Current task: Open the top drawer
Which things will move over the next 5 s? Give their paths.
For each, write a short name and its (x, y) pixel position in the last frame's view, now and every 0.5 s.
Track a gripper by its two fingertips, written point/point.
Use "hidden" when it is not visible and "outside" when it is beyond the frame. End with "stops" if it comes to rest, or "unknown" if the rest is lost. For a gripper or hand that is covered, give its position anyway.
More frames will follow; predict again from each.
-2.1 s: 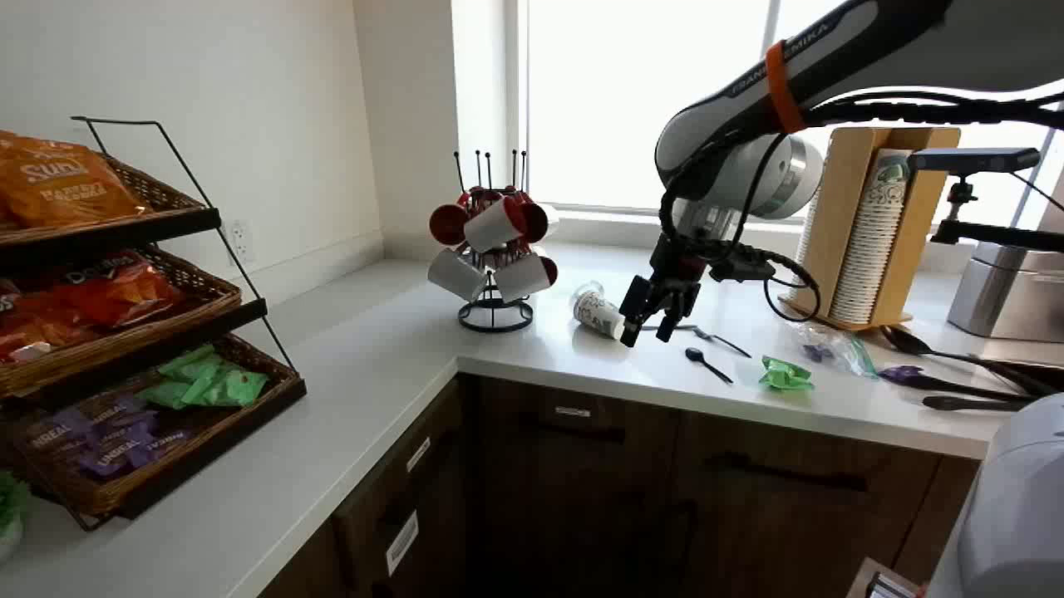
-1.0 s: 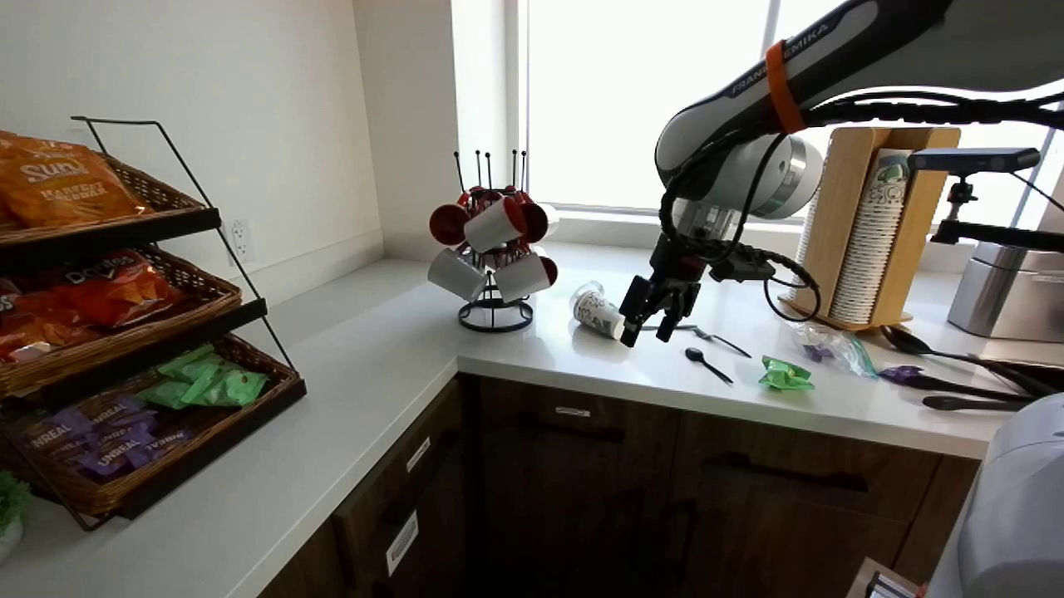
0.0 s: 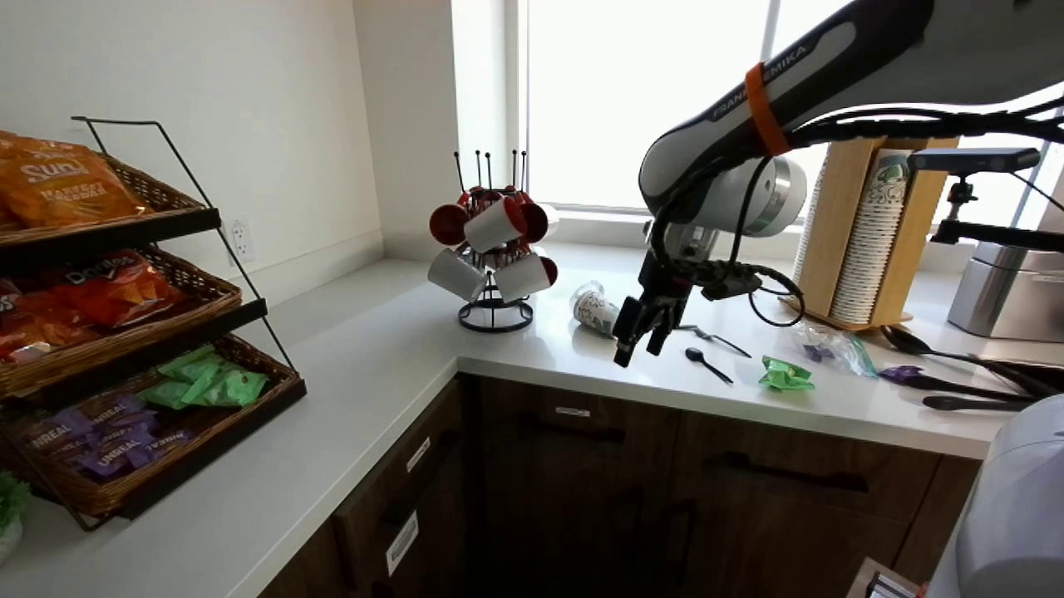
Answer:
gripper: (651, 354)/(622, 365) (612, 388)/(590, 419) (580, 384)/(559, 420) (599, 393)/(596, 438) (593, 405)/(594, 457) (581, 430)/(580, 482) (574, 432)/(572, 481) (571, 428)/(569, 476) (565, 407)/(562, 454) (572, 414)/(569, 459) (577, 425)/(575, 470)

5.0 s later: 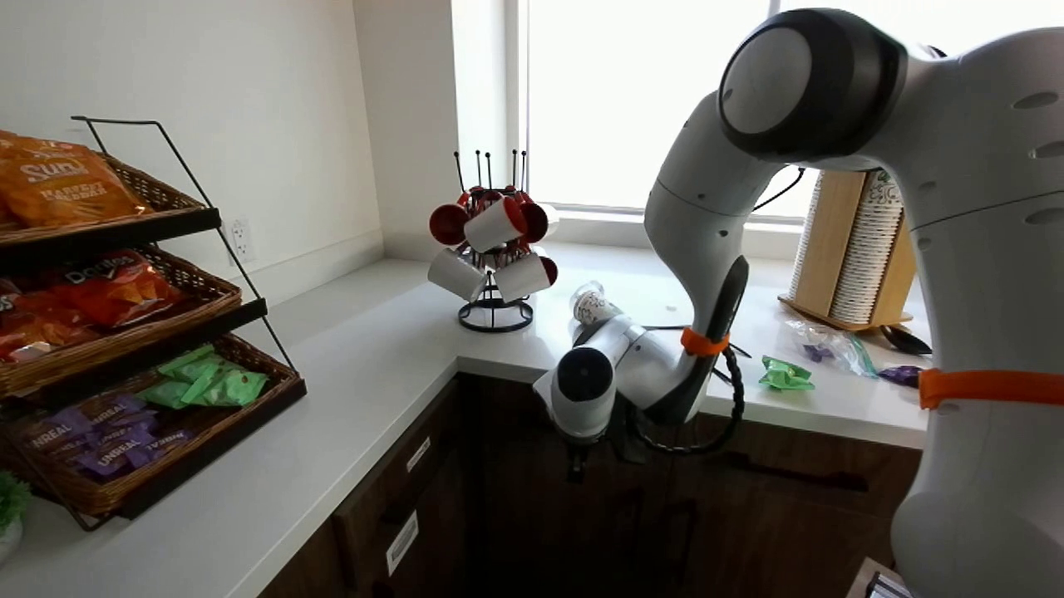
gripper: (577, 425)/(575, 470) (579, 427)/(577, 472) (580, 431)/(579, 476) (583, 434)/(583, 479) (596, 486)/(598, 534) (572, 438)/(569, 483) (569, 410)/(567, 455) (579, 425)/(577, 470) (590, 436)/(589, 481) (589, 455)/(585, 500) (580, 458)/(575, 505)

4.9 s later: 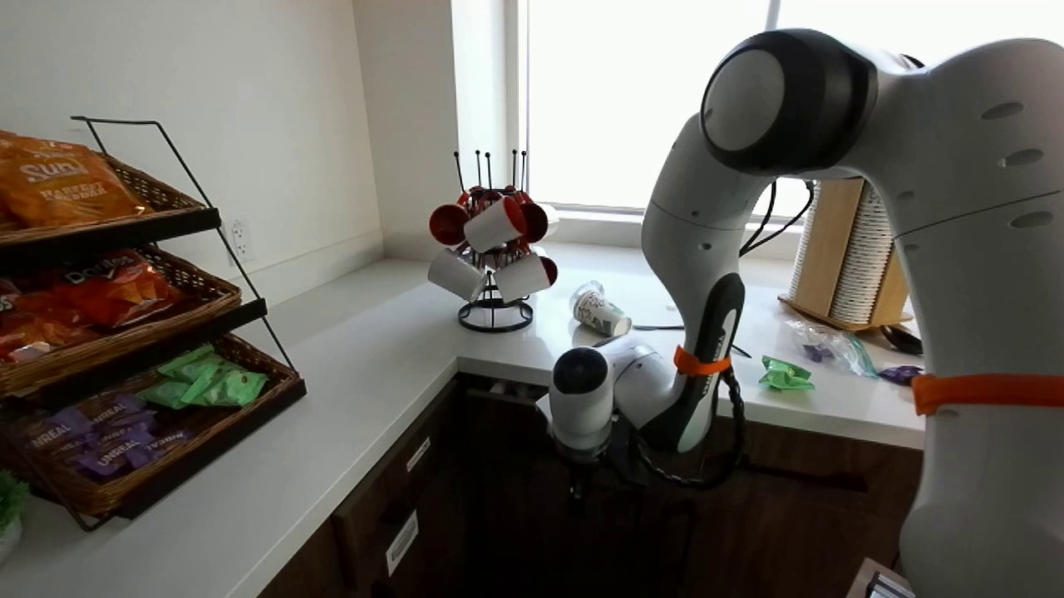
gripper: (584, 462)/(579, 508) (570, 447)/(565, 495) (564, 401)/(550, 446) (583, 357)/(571, 377) (589, 362)/(586, 366) (609, 378)/(609, 379) (598, 395)/(598, 395) (598, 405)/(598, 406) (595, 406)/(595, 406) stops

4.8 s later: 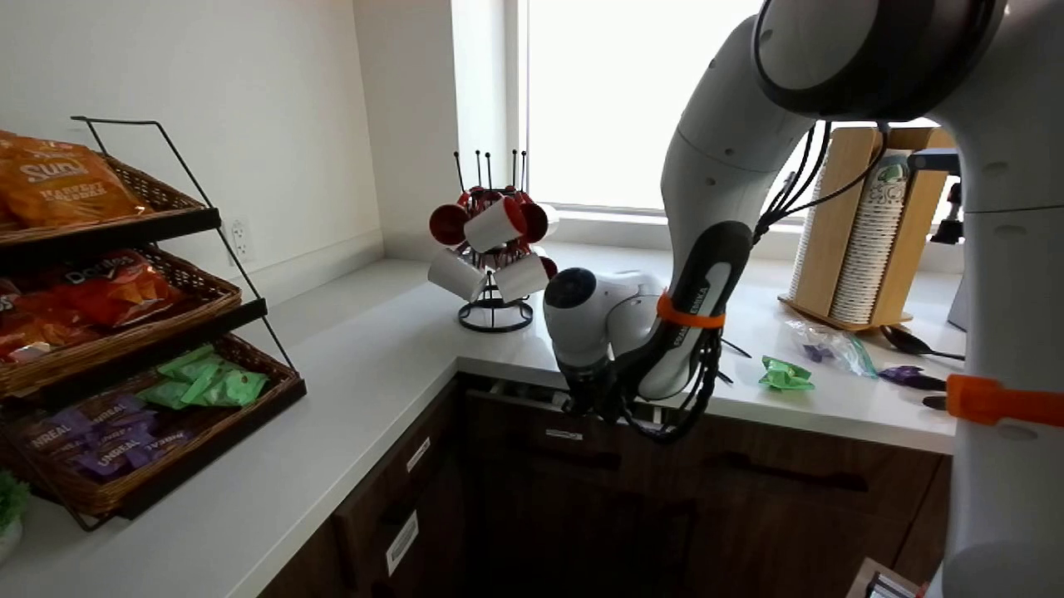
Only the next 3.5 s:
dark wooden drawer: (569, 442) (566, 449) (561, 459) (554, 475) (550, 482) stops
gripper: (592, 409)/(592, 409) (588, 420)/(588, 420) (580, 443)/(580, 444) (569, 479)/(569, 480) (571, 491)/(571, 491) (580, 523)/(580, 523) (591, 392)/(583, 413) (647, 281)/(618, 309)

